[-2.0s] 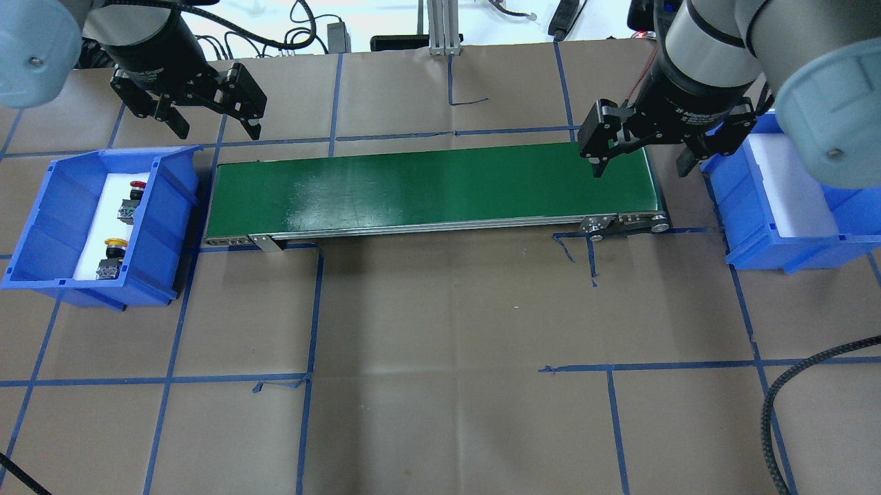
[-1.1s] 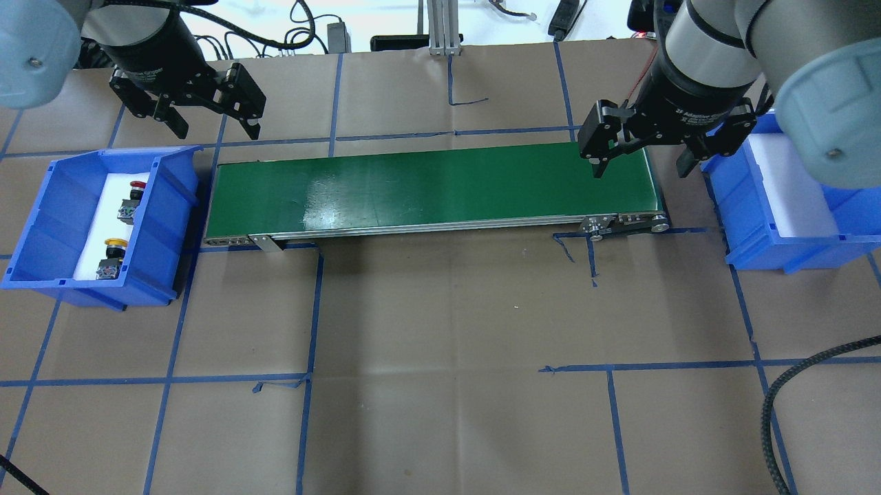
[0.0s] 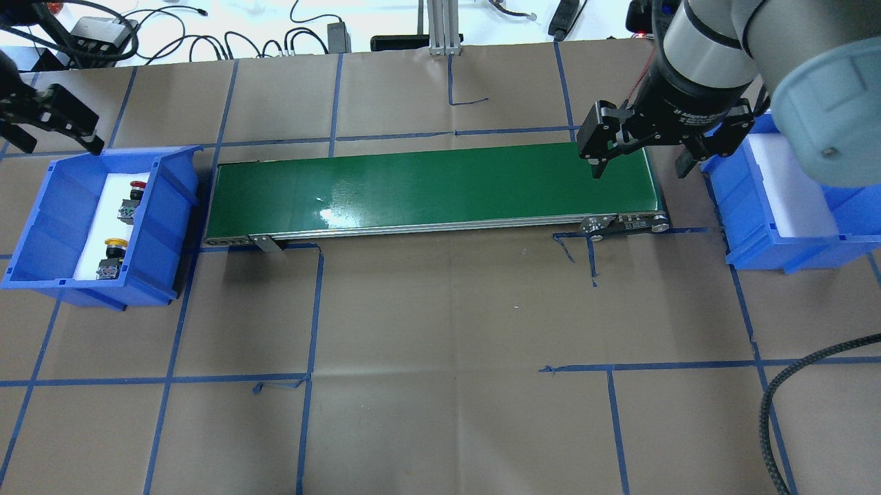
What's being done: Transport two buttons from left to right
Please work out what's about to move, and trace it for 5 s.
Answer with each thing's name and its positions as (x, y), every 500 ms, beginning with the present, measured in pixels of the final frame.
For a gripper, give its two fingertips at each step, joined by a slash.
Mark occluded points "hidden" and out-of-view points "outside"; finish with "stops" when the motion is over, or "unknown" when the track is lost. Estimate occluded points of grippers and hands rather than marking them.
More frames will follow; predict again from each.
yellow push button: (112, 258) (112, 258) (112, 258) (112, 258) (112, 258) (112, 258) (110, 258) (96, 253) (67, 233) (40, 199) (113, 169)
robot's left gripper: (33, 149)/(95, 151) outside/(31, 199) (7, 221)/(60, 224) (45, 236)/(93, 238) (70, 246)/(116, 248) (89, 257)/(133, 259) (96, 258)/(136, 259) (98, 250)/(118, 250) (65, 228)/(86, 229) (37, 192)/(60, 193) (114, 159)/(137, 159)

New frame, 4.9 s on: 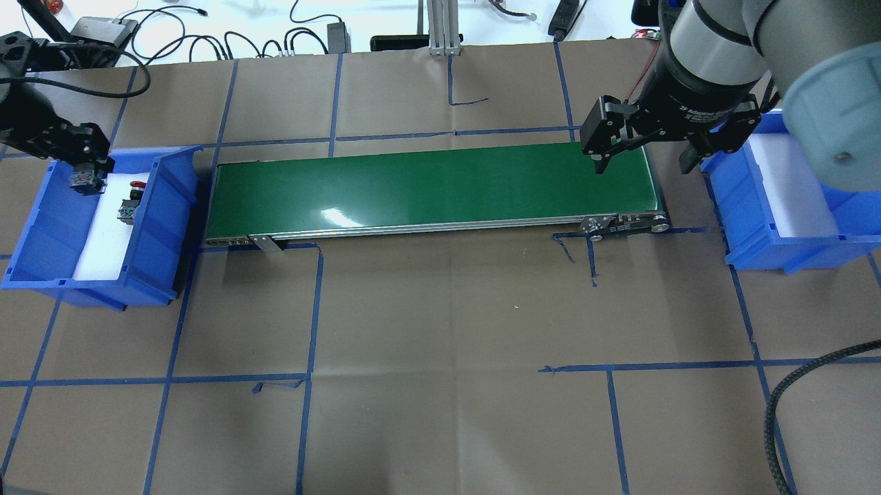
yellow push button: (88, 172) (186, 160) (253, 173) (269, 190) (276, 198) (289, 198) (302, 197) (316, 196) (328, 194) (341, 194) (353, 193)
robot's left gripper: (89, 166)/(112, 166) (185, 154)/(208, 153) (255, 167)/(276, 166) (265, 189)/(286, 189) (250, 188)/(290, 189) (224, 147)/(275, 148) (187, 115)/(243, 116) (103, 118)/(159, 119) (33, 142)/(87, 143) (52, 158)/(102, 159) (81, 178)/(127, 179)

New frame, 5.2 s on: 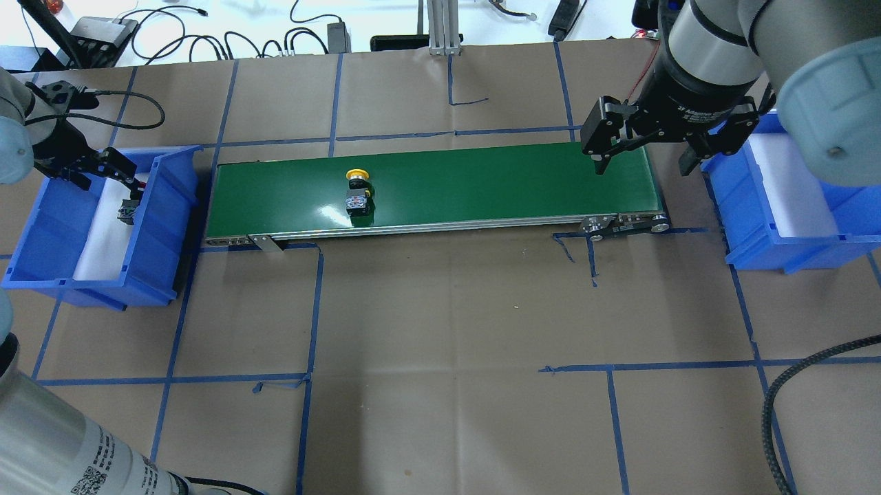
yellow push button: (357, 193) (369, 191) (382, 191) (395, 190) (407, 189) (420, 189) (433, 188) (446, 187) (458, 186) (471, 185) (481, 184)
red push button: (132, 202) (132, 202) (131, 200) (124, 192) (108, 171) (122, 156) (135, 142) (172, 135) (219, 156) (242, 179) (248, 189)
robot's left gripper: (89, 185)/(134, 186) (105, 202)/(148, 203) (113, 206)/(150, 206) (120, 197)/(139, 197) (80, 174)/(102, 174) (41, 159)/(65, 158) (89, 145)/(113, 142) (167, 139)/(192, 134) (210, 161)/(233, 156) (234, 184)/(256, 179) (241, 196)/(263, 191)

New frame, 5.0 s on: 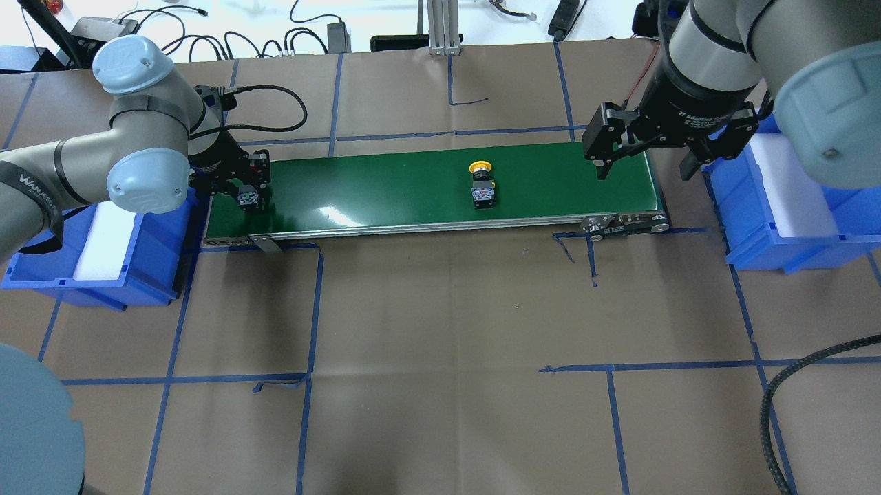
yellow push button: (482, 184) (493, 184) (504, 183) (515, 182) (526, 182) (537, 181) (549, 180) (560, 180) (572, 179) (586, 167) (645, 133)
red push button: (248, 190) (261, 192) (272, 191) (283, 190) (294, 190) (306, 189) (317, 189) (328, 188) (340, 187) (349, 187) (359, 186)
robot's left gripper: (241, 196)/(263, 191) (218, 177)/(266, 166) (202, 139)/(257, 128) (212, 123)/(274, 119) (201, 140)/(267, 138) (195, 146)/(262, 144) (196, 163)/(264, 160) stops
robot's right gripper: (603, 173)/(679, 174) (603, 173)/(679, 174) (603, 172)/(679, 173) (596, 173)/(668, 174) (577, 144)/(640, 146) (562, 134)/(618, 136) (554, 153)/(606, 155) (551, 162)/(602, 166) (551, 175)/(600, 178) (566, 173)/(589, 174) (624, 124)/(649, 126)

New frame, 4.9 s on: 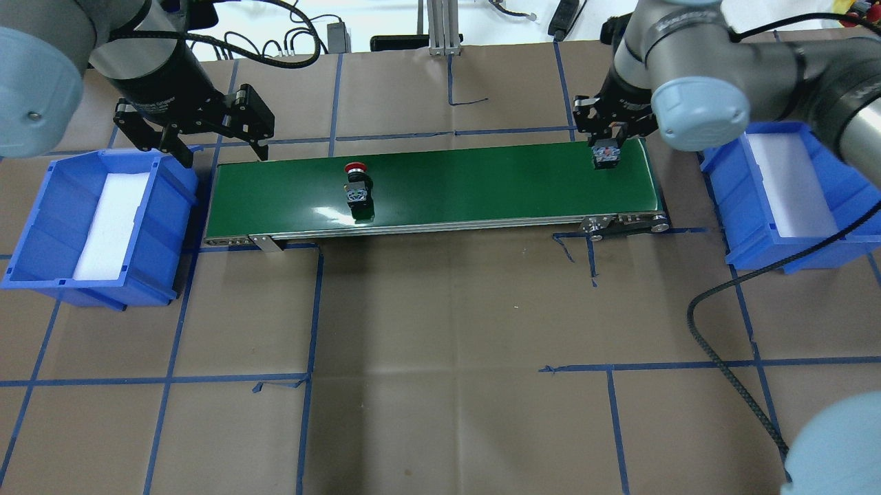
yellow push button: (604, 146) (756, 107) (826, 133) (801, 173) (798, 204) (791, 217) stops
red push button: (357, 186) (367, 185) (377, 184) (387, 184) (398, 183) (408, 182) (418, 182) (430, 180) (442, 180) (452, 179) (464, 179)
robot's right gripper: (595, 141)/(619, 142) (755, 94)/(782, 94) (810, 131)/(835, 130) (788, 171)/(811, 170) (785, 201)/(807, 201) (779, 214)/(801, 215) (773, 219)/(798, 220) (767, 209)/(818, 211) (796, 168)/(853, 169) (812, 102)/(875, 102) (747, 82)/(813, 84)

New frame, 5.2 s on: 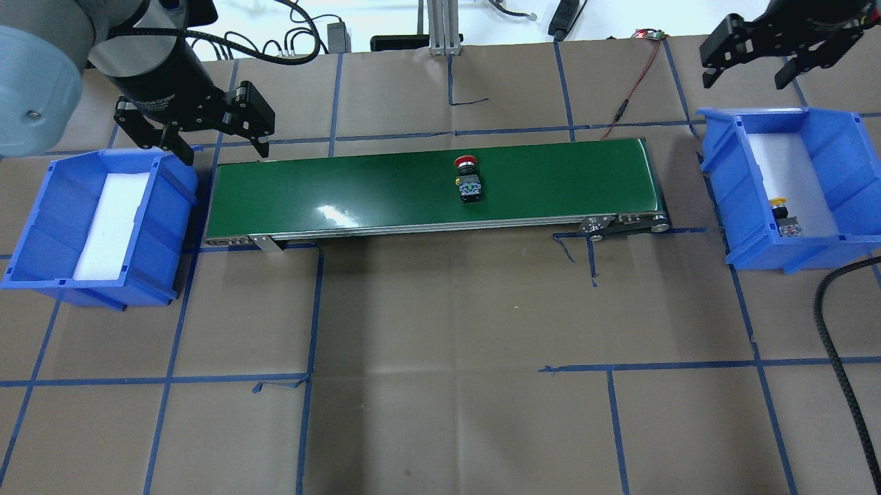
red push button: (468, 179) (479, 177) (491, 177) (503, 176) (516, 176) (528, 175) (540, 174) (552, 173) (565, 173) (574, 164) (623, 125)
robot's right gripper: (713, 82)/(780, 83) (628, 96)/(698, 96) (605, 105)/(674, 105) (602, 111)/(670, 111) (584, 121)/(645, 122) (563, 133)/(618, 136) (547, 147)/(599, 154) (544, 163)/(595, 170) (545, 178)/(592, 184) (560, 174)/(586, 176) (608, 131)/(633, 132)

